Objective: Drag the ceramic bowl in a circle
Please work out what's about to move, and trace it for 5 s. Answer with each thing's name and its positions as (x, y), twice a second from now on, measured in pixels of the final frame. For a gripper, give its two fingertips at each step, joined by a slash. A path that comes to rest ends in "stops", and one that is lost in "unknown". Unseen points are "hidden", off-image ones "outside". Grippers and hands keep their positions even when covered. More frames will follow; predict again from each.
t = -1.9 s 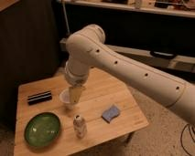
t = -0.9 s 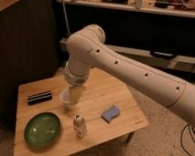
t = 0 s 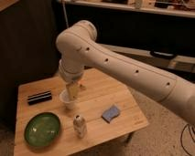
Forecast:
robot's right gripper: (63, 78)/(75, 100) (55, 76)/(72, 94) (55, 76)/(72, 93) (56, 76)/(73, 94) (70, 76)/(77, 98) (83, 78)/(80, 102) (84, 79)/(79, 101) (86, 81)/(74, 100) (87, 82)/(72, 99) (83, 86)/(61, 91) (78, 92)/(57, 93)

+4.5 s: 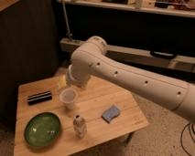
robot's right gripper: (83, 86)/(61, 91) (78, 92)/(57, 93) (78, 100)/(59, 102) (74, 104)/(55, 107) (74, 103)/(56, 107) (68, 112)/(50, 116) (63, 112)/(44, 117) (65, 115)/(47, 120) (65, 119)/(48, 123) (61, 123)/(50, 126) (60, 124)/(52, 126)

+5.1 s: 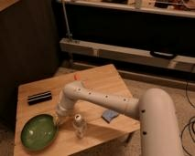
green ceramic bowl: (39, 132) (38, 133) (43, 127) (47, 123) (55, 120) (50, 127) (41, 132) (37, 125) (49, 120) (55, 122) (46, 125)
robot's right gripper: (62, 124)/(51, 126) (59, 124)/(51, 126) (60, 118)/(59, 118) (64, 114)/(62, 115) (76, 114)/(74, 114) (75, 121)/(74, 121) (58, 122)/(57, 123) (52, 117)/(51, 117) (67, 114)/(66, 114) (71, 118)/(70, 118) (61, 127)/(60, 128)

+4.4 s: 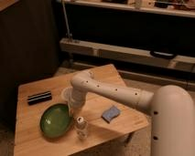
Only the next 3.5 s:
green ceramic bowl: (57, 121) (48, 125) (39, 128) (35, 130) (46, 121) (46, 125) (43, 133) (41, 140)
robot's right gripper: (73, 116)/(71, 116) (63, 126)/(62, 127) (52, 125)/(51, 126) (50, 119)/(48, 120) (62, 113)/(61, 113) (68, 116)/(67, 116) (70, 123)/(69, 124) (57, 128)/(56, 128)

